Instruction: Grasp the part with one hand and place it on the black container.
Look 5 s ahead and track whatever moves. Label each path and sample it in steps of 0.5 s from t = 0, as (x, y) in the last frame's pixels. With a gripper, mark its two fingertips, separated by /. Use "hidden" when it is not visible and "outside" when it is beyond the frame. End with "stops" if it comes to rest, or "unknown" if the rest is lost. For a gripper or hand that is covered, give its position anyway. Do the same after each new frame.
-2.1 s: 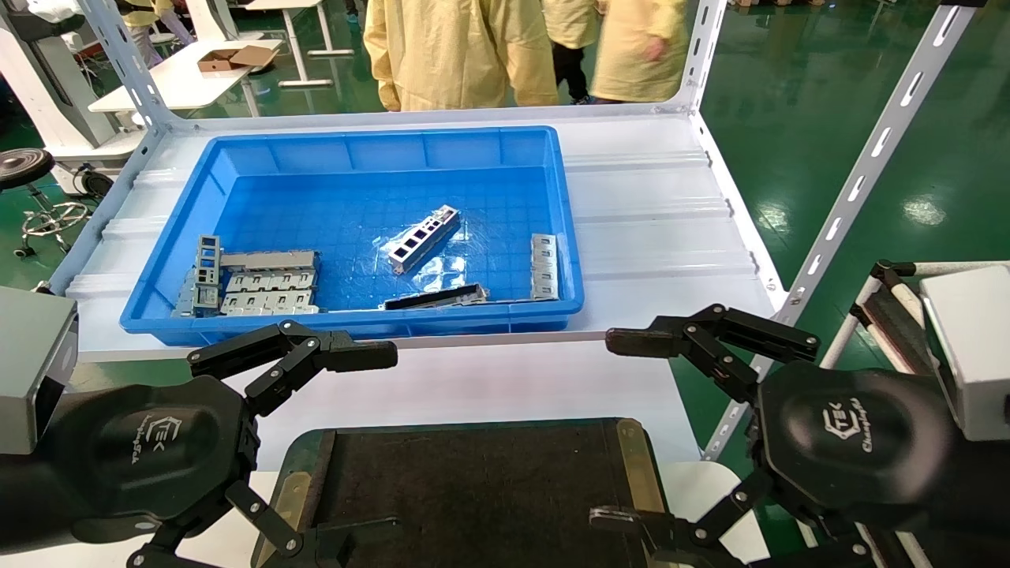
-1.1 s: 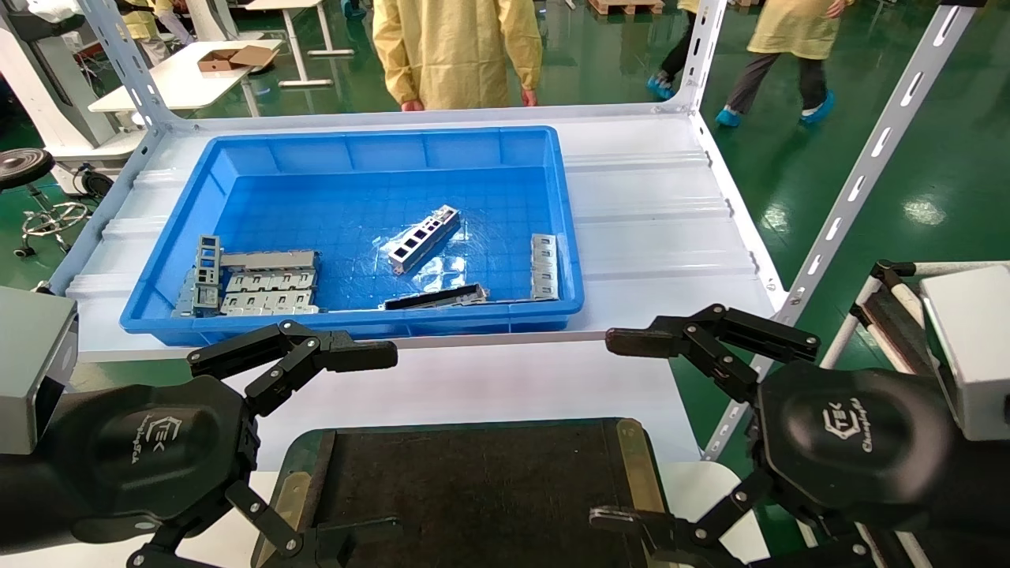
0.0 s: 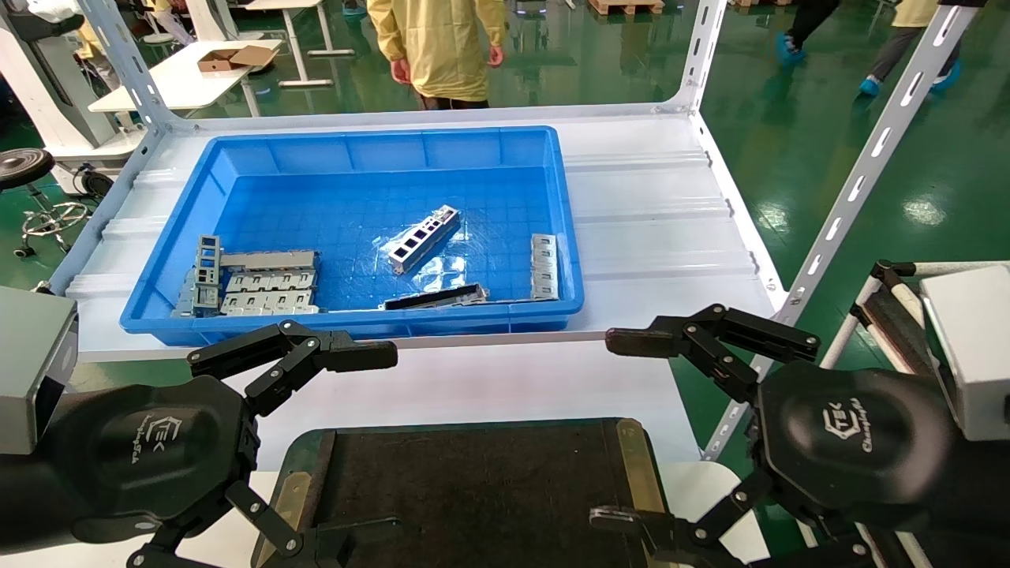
perforated metal bracket: (423, 238) (423, 238) (423, 238) (423, 238) (423, 238) (423, 238) (423, 238) (424, 239) (435, 225) (458, 184) (522, 231)
robot's left gripper: (392, 489)/(388, 361) (418, 435)/(403, 327) (438, 328)/(406, 254) (441, 230)/(400, 177) (449, 213)/(406, 173) (449, 227)/(405, 194) (444, 234)/(404, 206) (436, 238)/(409, 220) (428, 232)/(417, 224) (447, 180)/(438, 174) (513, 195)/(506, 185)
robot's right gripper: (651, 496)/(653, 364) (651, 496)/(653, 364) (651, 496)/(653, 364) (651, 496)/(653, 364) (651, 496)/(653, 364) (651, 496)/(653, 364) (647, 490)/(650, 367) (634, 467)/(637, 382) (625, 437)/(627, 406) (625, 424)/(625, 417) (625, 424)/(625, 417)

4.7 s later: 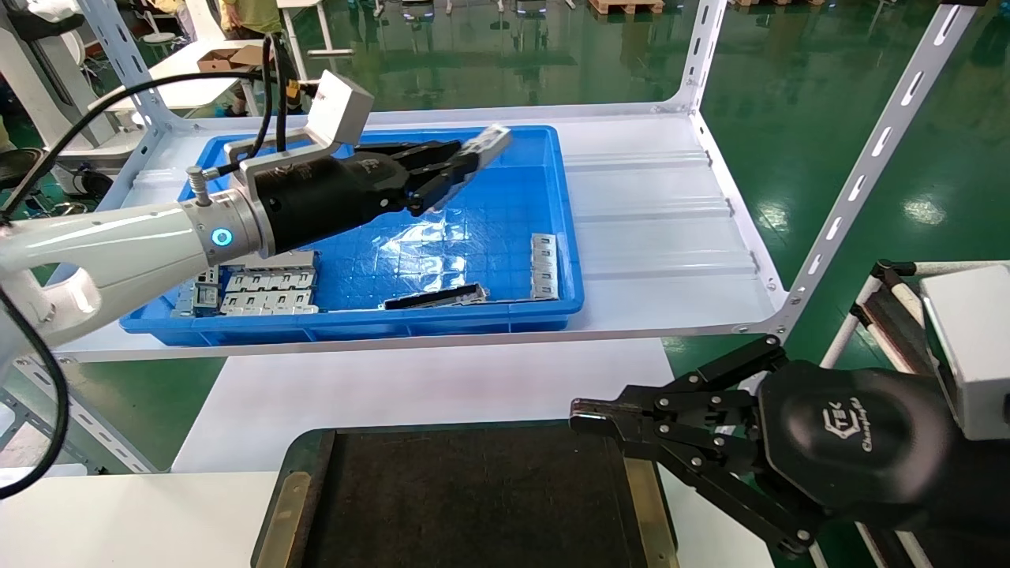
perforated metal bracket: (467, 167) (559, 274) (576, 480) (579, 522) (543, 497) (516, 488) (491, 481) stops
robot's left gripper: (471, 168)/(462, 161) (542, 254)/(536, 242) (584, 455)/(578, 440) (574, 520)/(564, 510) (542, 492)/(532, 488) (513, 478)/(502, 478) (490, 470)/(480, 471) (478, 470)/(468, 471) (471, 474)/(459, 477) (486, 467)/(460, 472) (496, 461)/(454, 468)
robot's right gripper: (625, 424)/(625, 417) (625, 424)/(625, 417) (625, 424)/(625, 417) (625, 424)/(625, 417) (625, 424)/(625, 417) (625, 424)/(625, 417) (625, 424)/(625, 417) (625, 424)/(625, 417) (625, 427)/(625, 414) (628, 448)/(630, 396) (640, 479)/(643, 374)

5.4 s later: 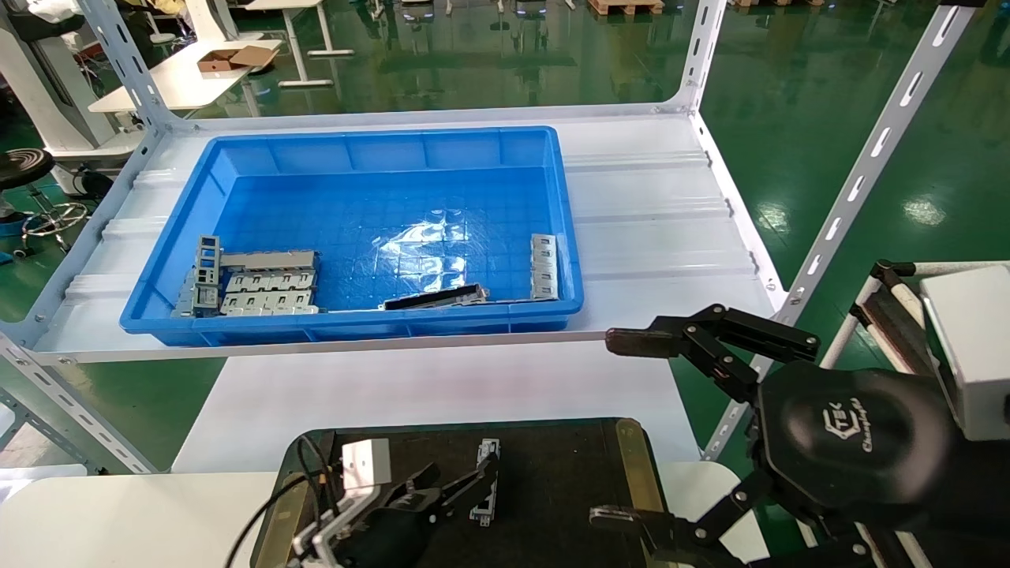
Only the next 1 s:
robot's left gripper: (483, 467)/(435, 469) (439, 500)/(391, 487) (408, 513)/(364, 482)

